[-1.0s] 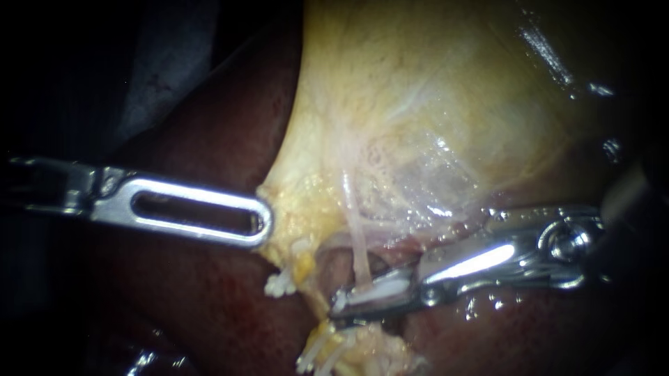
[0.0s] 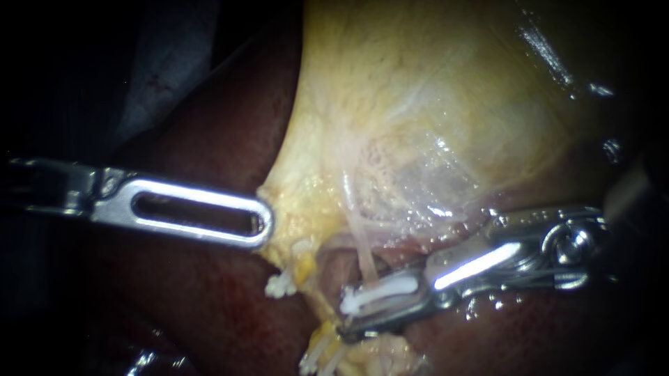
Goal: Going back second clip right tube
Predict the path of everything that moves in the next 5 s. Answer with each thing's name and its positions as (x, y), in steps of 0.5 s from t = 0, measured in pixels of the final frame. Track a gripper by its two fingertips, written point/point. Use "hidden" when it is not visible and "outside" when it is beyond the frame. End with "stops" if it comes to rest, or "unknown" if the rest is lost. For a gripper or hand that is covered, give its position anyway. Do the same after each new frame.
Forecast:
white surgical clip: (379, 291) (377, 291) (373, 291) (365, 289) (356, 287) (364, 288) (371, 288) stops
right gripper: (344, 294)/(341, 334) (355, 278)/(351, 331) (362, 267)/(357, 328) (362, 265)/(357, 326) (362, 262)/(356, 324) (349, 267)/(348, 332) (337, 272)/(340, 339) (333, 275)/(338, 343) (339, 251)/(346, 323) (375, 240)/(389, 313) (432, 195)/(446, 272)

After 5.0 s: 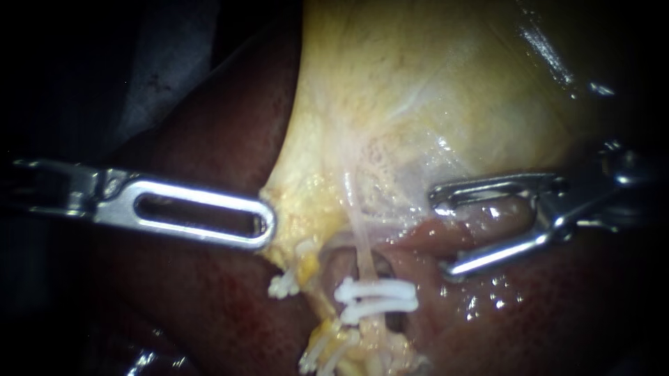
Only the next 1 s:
white surgical clip: (375, 289) (377, 289) (389, 287)
yellow gallbladder: (429, 117) (432, 118) (445, 120)
left gripper: (276, 227)/(271, 219) (278, 227)/(273, 219) (324, 238)/(318, 231)
right gripper: (432, 195)/(446, 272) (466, 164)/(485, 244) (465, 165)/(483, 245)

